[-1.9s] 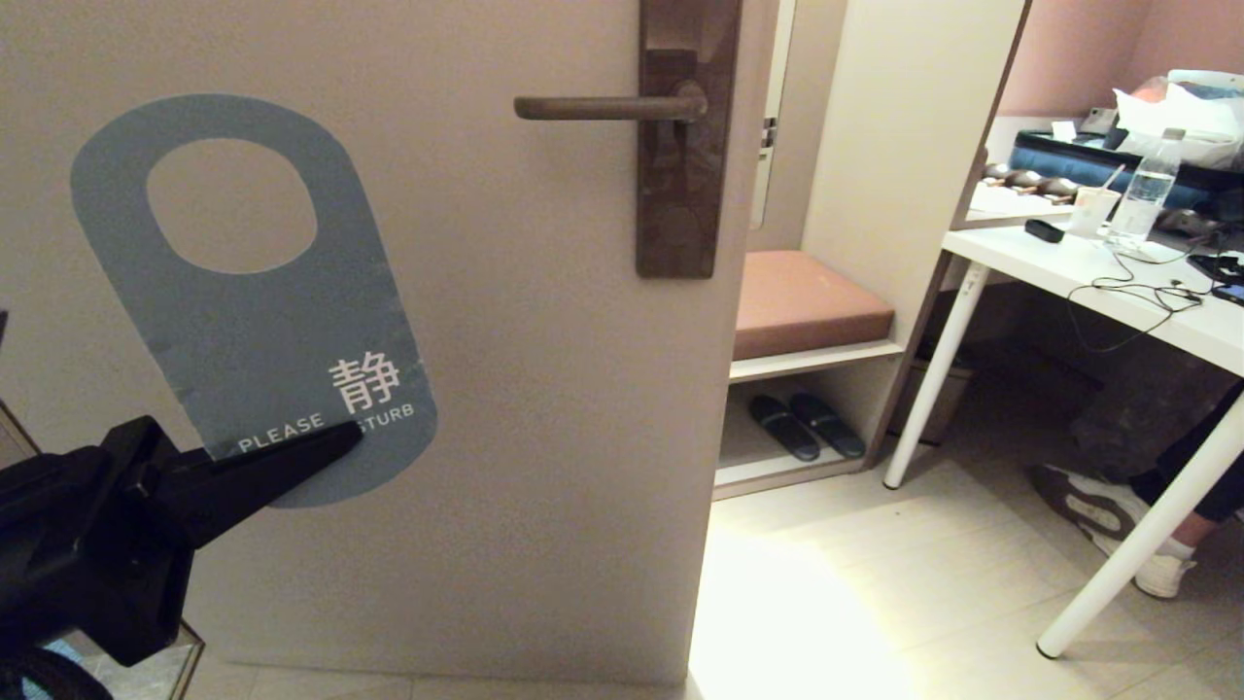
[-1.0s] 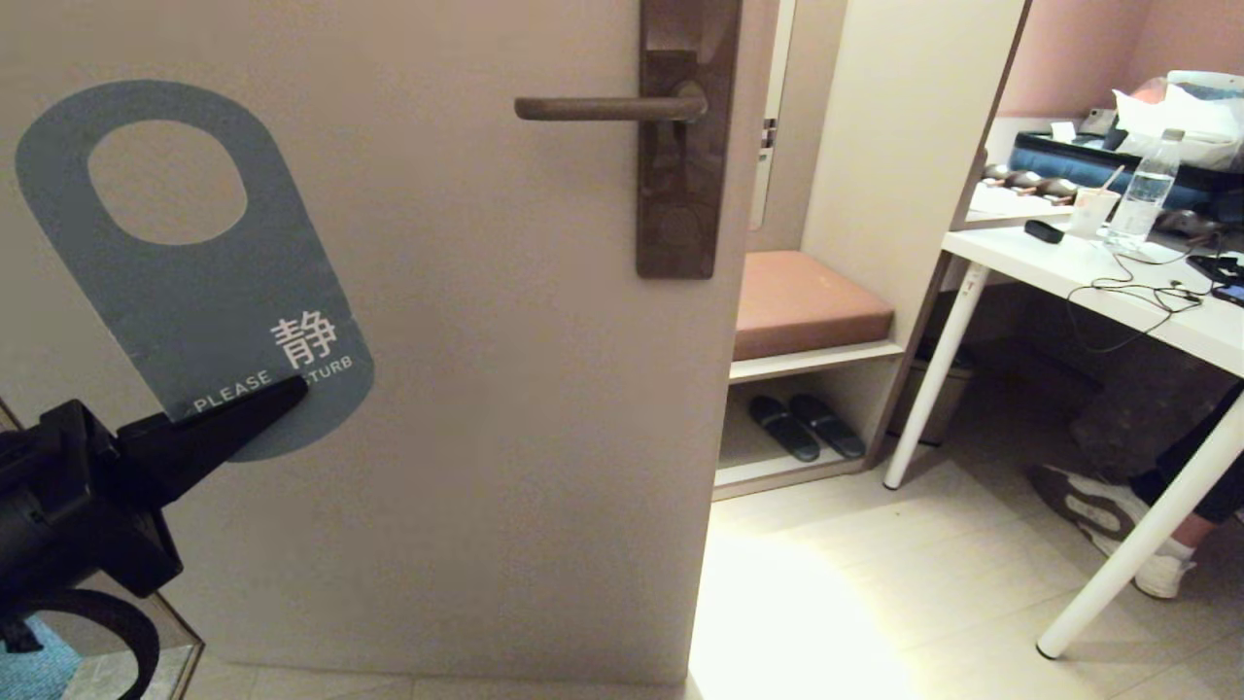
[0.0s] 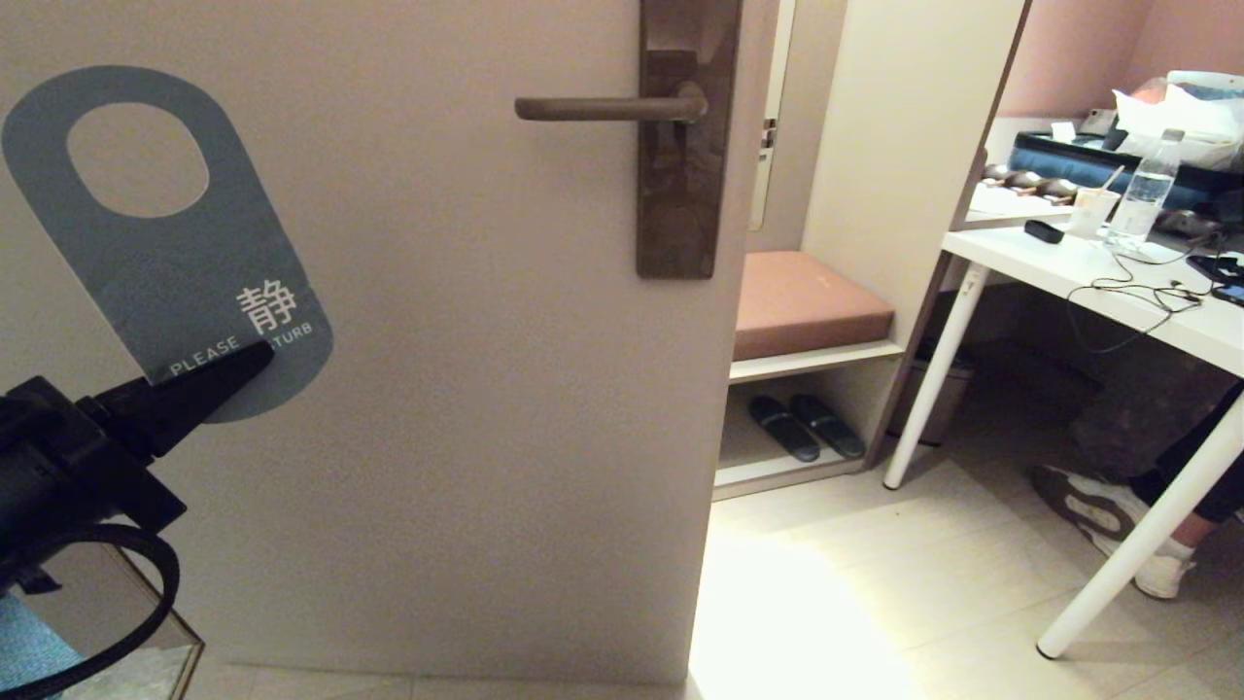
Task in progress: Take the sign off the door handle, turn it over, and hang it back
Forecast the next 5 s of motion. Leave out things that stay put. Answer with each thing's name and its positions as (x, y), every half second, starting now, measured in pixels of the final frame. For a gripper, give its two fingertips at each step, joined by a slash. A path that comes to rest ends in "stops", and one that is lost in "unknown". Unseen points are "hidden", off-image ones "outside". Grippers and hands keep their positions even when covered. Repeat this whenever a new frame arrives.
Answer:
door hanger sign: (167, 243) (186, 288) (189, 302) (195, 256) (254, 245) (331, 234) (372, 186) (398, 169) (423, 158) (438, 161) (449, 168)
robot's left gripper: (260, 353)/(263, 354) (262, 401)/(265, 401) (243, 398)/(246, 399) (247, 346)/(251, 347) (285, 334)/(289, 335) (344, 324)/(347, 325) (383, 275)/(386, 276) (410, 253)/(413, 254) (428, 250)/(432, 251) (453, 260)/(457, 261) (449, 262)/(452, 263)

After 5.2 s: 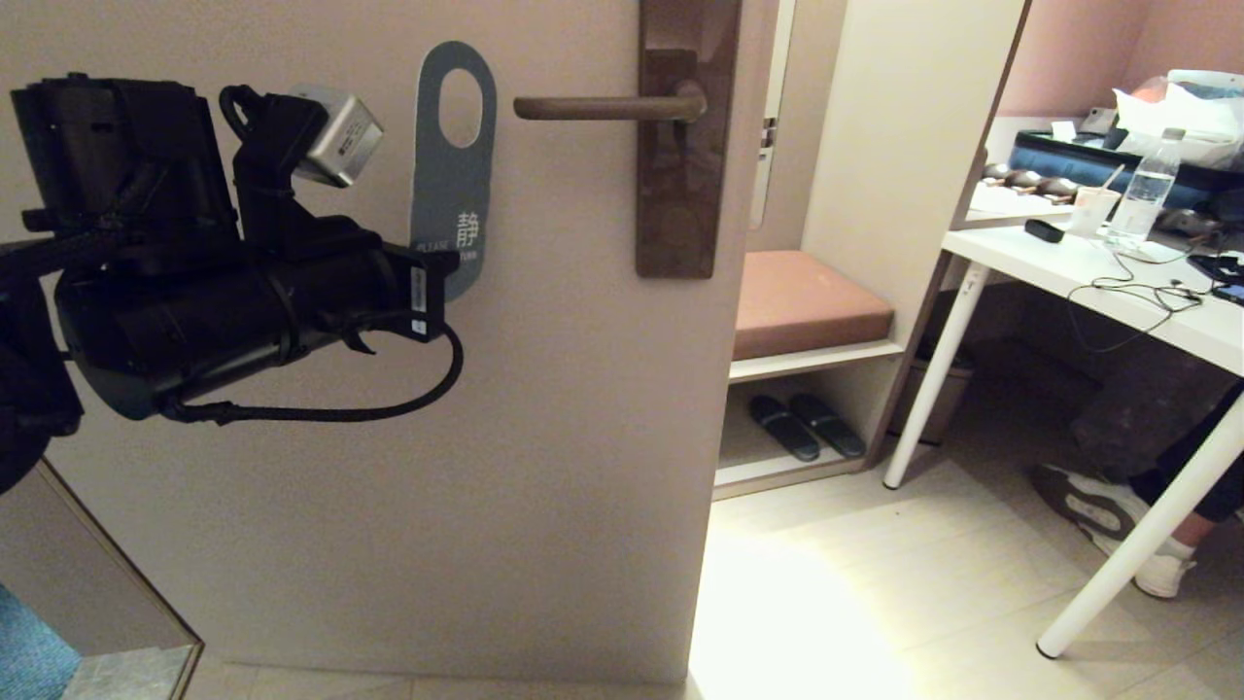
door hanger sign: (453, 171) (461, 163) (474, 156) (487, 153) (501, 151) (514, 151) (528, 156) (541, 160) (562, 169) (590, 172) (623, 173)
robot's left gripper: (447, 257)/(450, 258) (456, 247)/(459, 248) (470, 238)/(473, 239) (488, 237)/(491, 238) (493, 239)/(497, 240) (509, 234)/(512, 235) (532, 236)/(535, 237) (539, 241)/(542, 241) (557, 248)/(560, 249) (583, 255)/(587, 256) (611, 258)/(615, 259)

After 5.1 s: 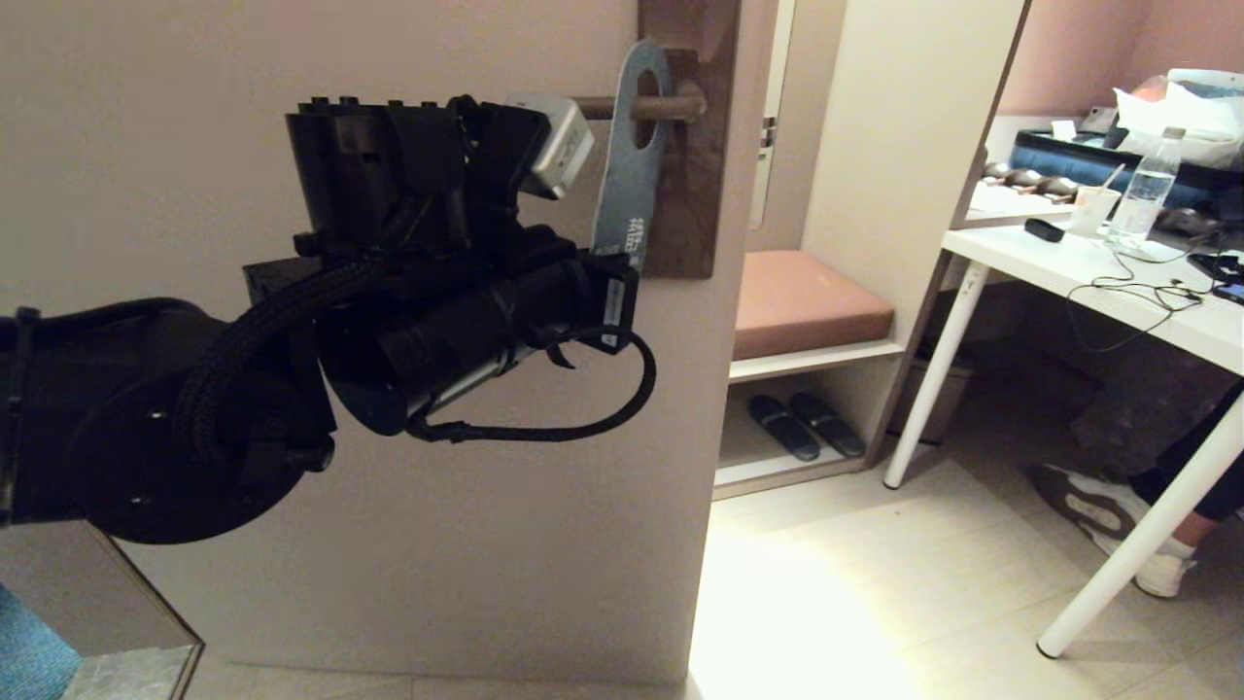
door hanger sign: (632, 173) (623, 188) (606, 191) (603, 191) (603, 191) (603, 191) (603, 191) (619, 191) (638, 190) stops
robot's left gripper: (619, 257)/(622, 259) (620, 258)/(634, 263) (589, 248)/(665, 275) (551, 238)/(655, 273) (482, 229)/(584, 259) (496, 229)/(500, 231) (553, 207)/(555, 208) (601, 224)/(604, 224) (660, 205)/(663, 206) (669, 223)/(671, 224) (634, 215)/(636, 215)

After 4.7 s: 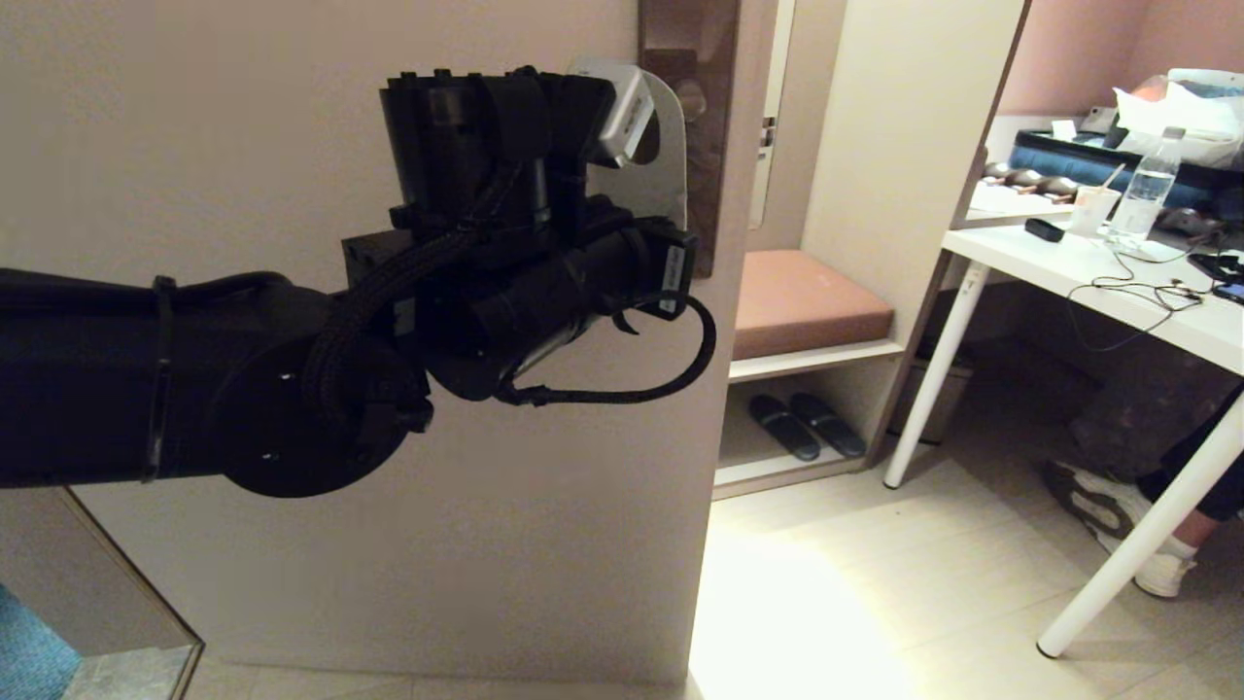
door hanger sign: (638, 185) (629, 190) (652, 189) (679, 187) stops
robot's left gripper: (662, 227)/(664, 227) (620, 198)/(622, 198) (662, 200)/(664, 200) (696, 208)/(699, 209) (696, 216)/(699, 217) (686, 187)/(688, 187) (679, 203)/(681, 204) (626, 253)/(628, 254) (485, 261)/(488, 262) (393, 300)/(396, 301) (308, 435)/(310, 435)

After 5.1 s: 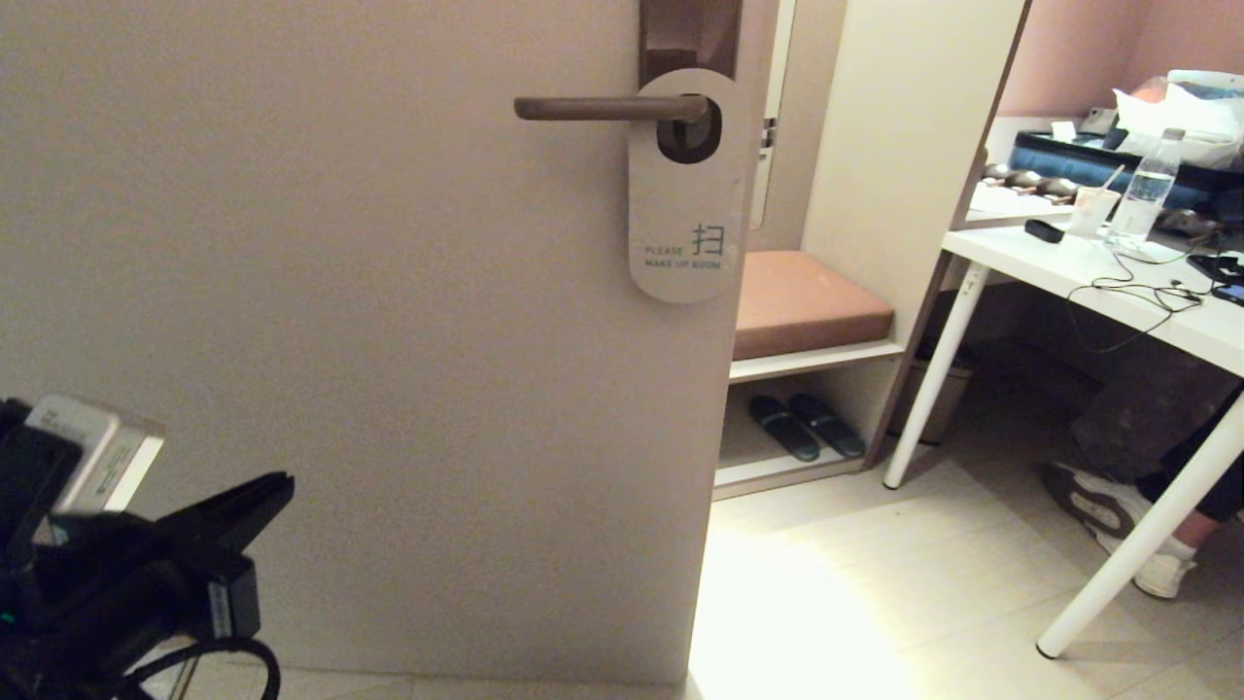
robot's left gripper: (279, 482)/(282, 483) (160, 625)/(163, 625) outside outside outside outside stops
robot's right gripper: outside outside outside outside outside outside outside outside outside outside (1193, 668)/(1195, 667)

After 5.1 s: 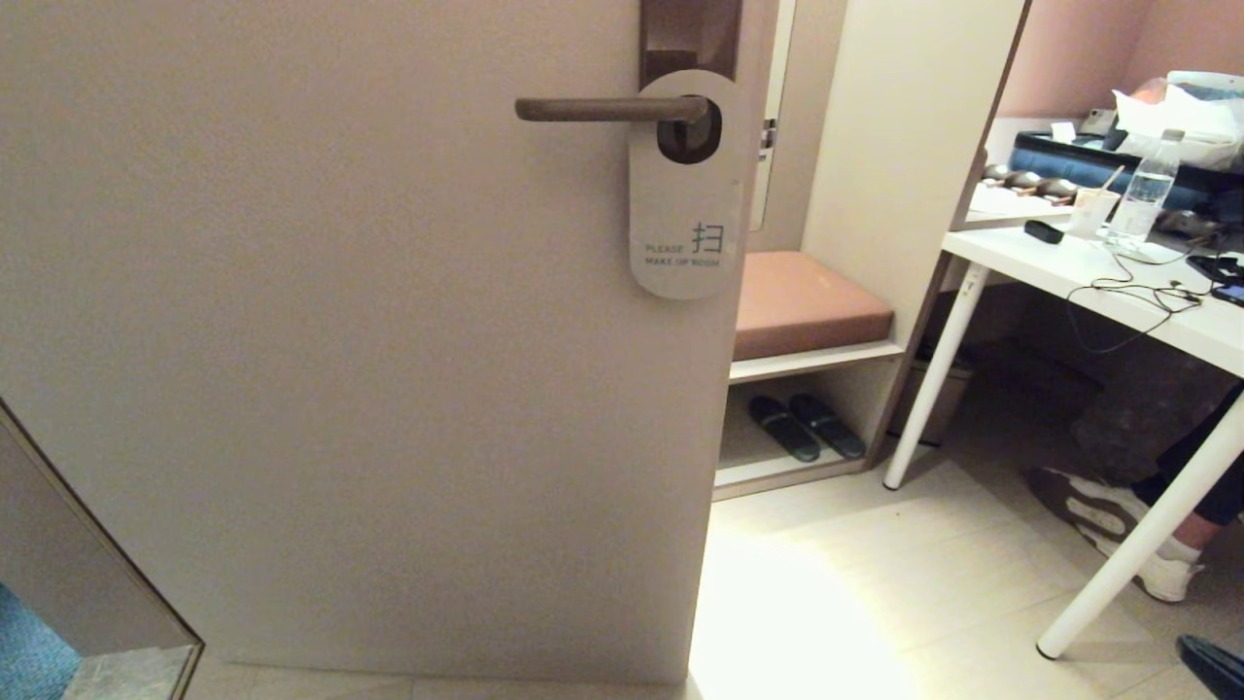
robot's right gripper: (1185, 639)/(1188, 639) (1136, 423)/(1138, 422) (1082, 317)/(1083, 316) (982, 302)/(983, 301) (875, 250)/(875, 249) (844, 279)/(854, 265) (816, 258)/(843, 227) (774, 262)/(807, 226) (747, 281)/(771, 239) (714, 275)/(737, 231) (687, 286)/(710, 241)

